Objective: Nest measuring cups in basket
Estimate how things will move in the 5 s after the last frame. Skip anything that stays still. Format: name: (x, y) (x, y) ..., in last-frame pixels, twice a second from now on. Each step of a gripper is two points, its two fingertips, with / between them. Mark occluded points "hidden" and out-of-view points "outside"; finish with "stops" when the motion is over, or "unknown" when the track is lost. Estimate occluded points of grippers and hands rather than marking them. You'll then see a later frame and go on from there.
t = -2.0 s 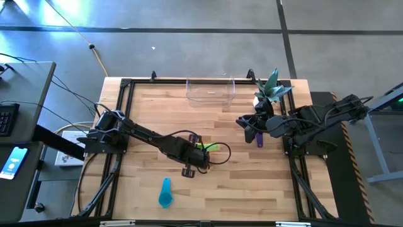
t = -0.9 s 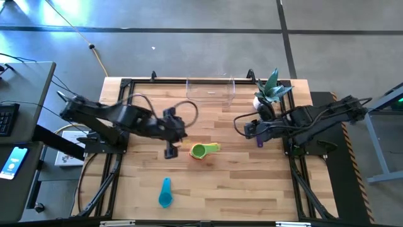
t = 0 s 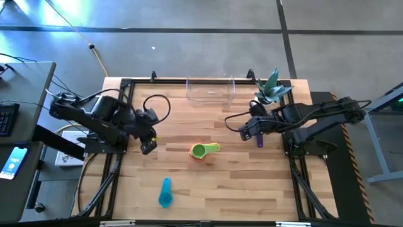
blue measuring cup: (166, 194) (166, 194) (166, 194) (166, 194) (166, 194) (166, 194) (166, 193) (166, 192) (169, 189) (180, 171) (188, 150)
robot's left gripper: (156, 135)/(157, 138) (149, 155)/(151, 156) (150, 173)/(152, 174) (153, 188)/(156, 188) (156, 198)/(159, 199) (157, 200)/(160, 200) (158, 199)/(161, 199) (159, 196)/(161, 196) (161, 196)/(161, 196) (172, 175)/(172, 175) (183, 145)/(183, 145)

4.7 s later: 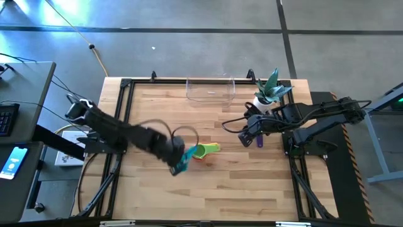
blue measuring cup: (185, 160) (189, 143) (196, 138) (203, 136) (205, 144) (204, 148) stops
robot's left gripper: (178, 161)/(178, 161) (184, 138)/(184, 138) (190, 133)/(190, 133) (198, 132)/(198, 133) (199, 140)/(199, 140) (199, 143)/(199, 144) (199, 143)/(198, 144) (195, 138)/(194, 139) (190, 124)/(190, 125) (188, 113)/(188, 114) (187, 109)/(188, 111)
robot's right gripper: (240, 131)/(244, 128) (238, 126)/(243, 124) (238, 122)/(243, 121) (238, 122)/(243, 121) (239, 122)/(244, 121) (239, 122)/(244, 121) (239, 123)/(243, 121) (244, 126)/(249, 125) (251, 130)/(257, 129) (251, 127)/(256, 125) (252, 130)/(256, 128)

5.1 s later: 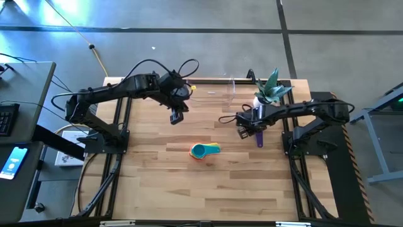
purple measuring cup: (259, 134) (259, 134) (258, 136) (244, 127) hidden (210, 131) (208, 146) hidden hidden hidden hidden
robot's left gripper: (187, 109)/(188, 110) (187, 106)/(187, 107) (186, 105)/(187, 106) (176, 110)/(177, 112) (168, 117)/(168, 119) (161, 119)/(161, 121) (157, 116)/(157, 118) stops
robot's right gripper: (250, 131)/(255, 129) (253, 134)/(257, 132) (253, 134)/(253, 133) (238, 126)/(238, 126) (220, 114)/(220, 114) (204, 130)/(204, 130) (202, 150)/(202, 150) (201, 153)/(201, 153) (201, 153)/(201, 153) (202, 155)/(201, 154) (202, 154)/(200, 151)

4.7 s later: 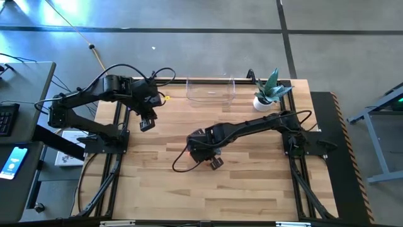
robot's left gripper: (156, 116)/(156, 117) (155, 117)/(155, 119) (150, 119)/(150, 120) (150, 118)/(150, 120) (147, 120)/(147, 122) (146, 131)/(146, 133) (150, 133)/(150, 134) (150, 133)/(149, 135) (156, 139)/(155, 140) stops
robot's right gripper: (202, 156)/(201, 154) (202, 154)/(201, 151) (211, 166)/(211, 163) (212, 157)/(212, 154) (209, 157)/(209, 154) (203, 156)/(204, 153) (203, 160)/(205, 158) (202, 162)/(204, 160) (202, 162)/(203, 160) (206, 160)/(207, 157) (209, 152)/(209, 148)

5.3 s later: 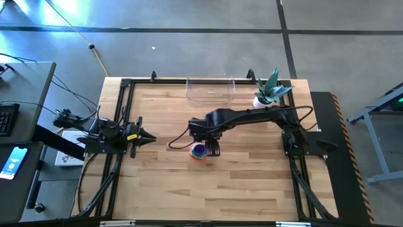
blue measuring cup: (204, 150) (204, 150) (204, 150) (204, 150) (204, 150) (204, 148) (204, 139) (204, 129) (205, 121) (205, 119) (205, 116)
purple measuring cup: (205, 149) (205, 149) (205, 149) (205, 149) (205, 149) (205, 147) (205, 137) (205, 128) (205, 120) (206, 117) (205, 115)
green measuring cup: (203, 150) (203, 150) (203, 150) (203, 150) (203, 150) (203, 148) (204, 139) (204, 130) (204, 122) (205, 119) (204, 117)
yellow measuring cup: (204, 150) (204, 150) (204, 150) (204, 150) (204, 150) (204, 148) (204, 139) (204, 130) (204, 122) (205, 119) (204, 117)
red-orange measuring cup: (203, 151) (203, 151) (203, 151) (203, 151) (203, 151) (203, 149) (203, 140) (203, 131) (203, 122) (204, 120) (203, 117)
robot's right gripper: (209, 145)/(209, 139) (212, 144)/(210, 134) (212, 151)/(209, 139) (211, 154)/(208, 141) (210, 155)/(208, 142) (210, 152)/(209, 145) (209, 149)/(209, 143) (209, 138)/(211, 133) (211, 130)/(213, 125) (212, 127)/(215, 123) (211, 124)/(214, 119)

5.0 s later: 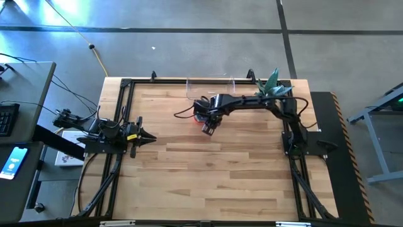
blue measuring cup: (205, 116) (204, 112) (206, 96) (211, 82) (212, 87) (213, 92) stops
purple measuring cup: (205, 115) (205, 111) (207, 95) (212, 81) (214, 86) (215, 91) stops
green measuring cup: (204, 117) (204, 112) (205, 97) (211, 83) (212, 88) (213, 93) stops
yellow measuring cup: (204, 117) (204, 112) (205, 97) (211, 84) (212, 88) (213, 93) stops
red-orange measuring cup: (203, 117) (203, 113) (205, 98) (210, 84) (211, 89) (212, 94) stops
robot's right gripper: (211, 124)/(214, 119) (210, 121)/(213, 116) (213, 104)/(215, 99) (219, 90)/(220, 86) (221, 95)/(222, 91) (220, 99)/(222, 93) (218, 97)/(221, 88) (202, 101)/(207, 92) (223, 115)/(227, 106) (243, 127)/(245, 117) (249, 134)/(249, 124)

